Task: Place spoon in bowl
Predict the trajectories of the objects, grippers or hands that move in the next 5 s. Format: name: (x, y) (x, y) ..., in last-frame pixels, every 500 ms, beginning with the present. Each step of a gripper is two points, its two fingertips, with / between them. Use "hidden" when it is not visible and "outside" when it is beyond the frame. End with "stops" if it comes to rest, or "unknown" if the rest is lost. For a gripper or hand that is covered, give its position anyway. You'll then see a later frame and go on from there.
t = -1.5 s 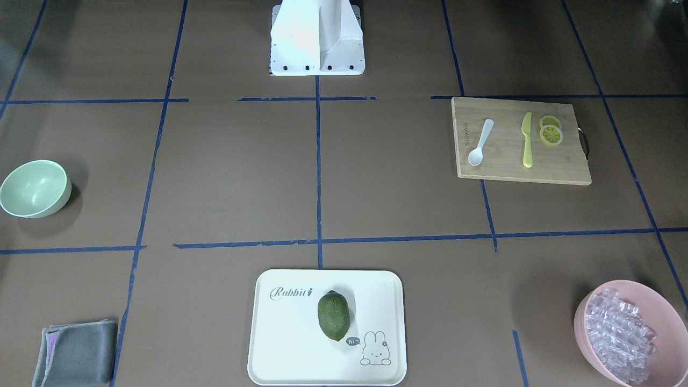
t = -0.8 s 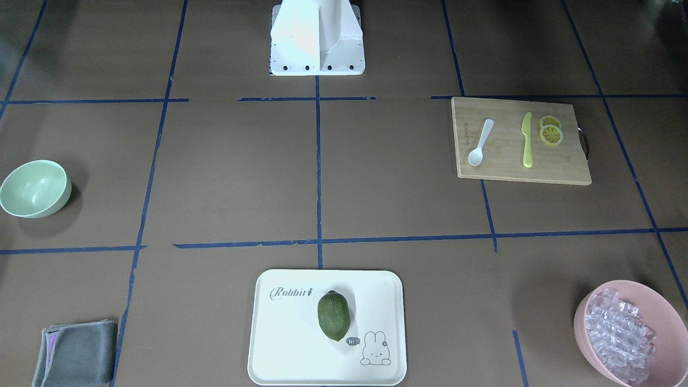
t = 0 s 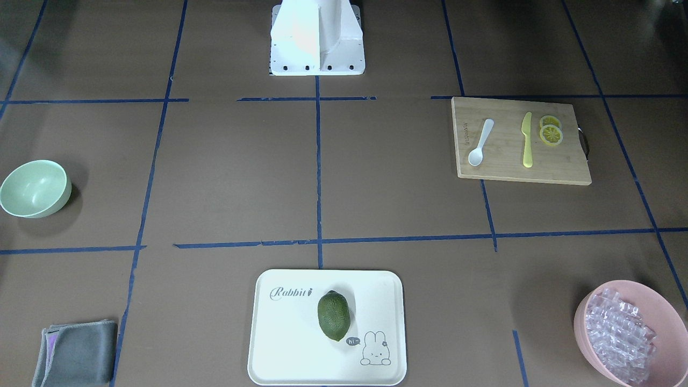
mint green bowl: (36, 189) (36, 189) (36, 189) (36, 189) (38, 189) (39, 189) (44, 188) (70, 177) (95, 166) (177, 148) (256, 141)
robot's right gripper: outside outside outside outside (17, 187)/outside (31, 190)/outside (22, 191)/(15, 190) (28, 175)/(26, 175) (89, 164)/(87, 164) (180, 142)/(178, 142) (252, 131)/(250, 131)

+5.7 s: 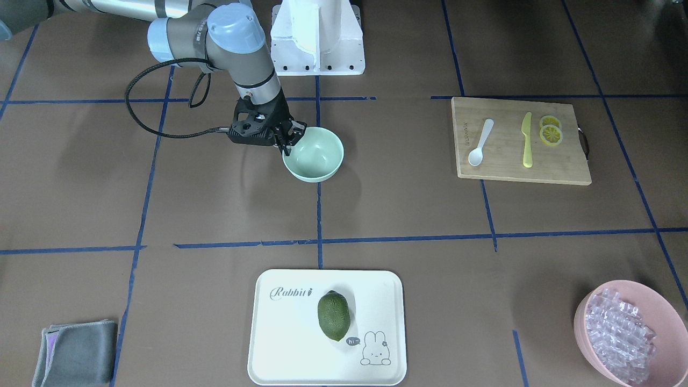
mint green bowl: (313, 155) (317, 157) (321, 160) stops
robot's left gripper: outside outside outside outside (652, 158)/(609, 154) (566, 144)/(527, 143) (526, 142)/(491, 141) (510, 141)/(476, 140) (504, 140)/(470, 139) (497, 144)/(464, 142) (496, 144)/(467, 143)
robot's right gripper: (288, 153)/(287, 153) (299, 156)/(297, 156) (308, 155)/(290, 153) (308, 153)/(271, 149) (265, 156)/(223, 149) (176, 167)/(124, 164) (103, 169)/(45, 172) (72, 171)/(12, 174) (58, 171)/outside stops

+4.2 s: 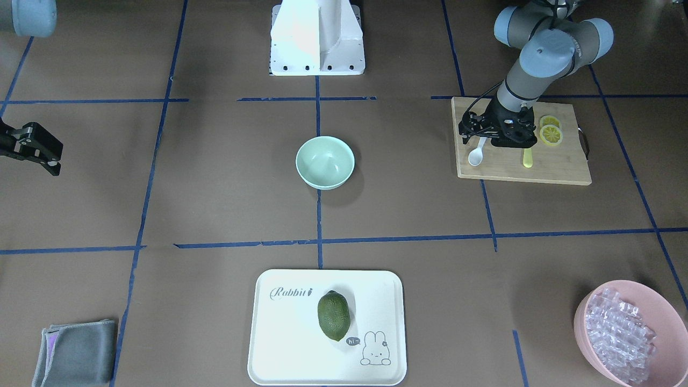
white plastic spoon: (480, 144) (480, 144) (480, 144) (481, 146) (478, 146) (469, 142) (460, 137) (431, 137) (352, 146) (321, 150) (321, 152)
robot's left gripper: (500, 141)/(467, 139) (497, 144)/(465, 143) (496, 144)/(468, 143) (490, 143)/(472, 143) (485, 143)/(478, 143) (483, 141)/(478, 141) (464, 132)/(458, 132) (393, 129)/(386, 130) (331, 141)/(325, 142) (324, 149)/(319, 150) (330, 147)/(316, 149)
robot's right gripper: (58, 171)/outside (57, 172)/outside (58, 172)/outside (58, 172)/outside (58, 172)/outside (58, 172)/outside (51, 173)/outside (9, 167)/outside outside outside outside

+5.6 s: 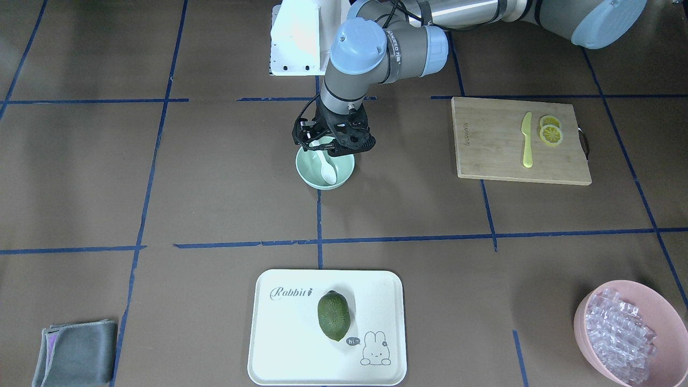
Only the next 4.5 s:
robot's left gripper: (344, 141)/(308, 148) (409, 136)/(370, 139) (557, 144)/(512, 141) (670, 144)/(623, 138) outside outside outside outside stops

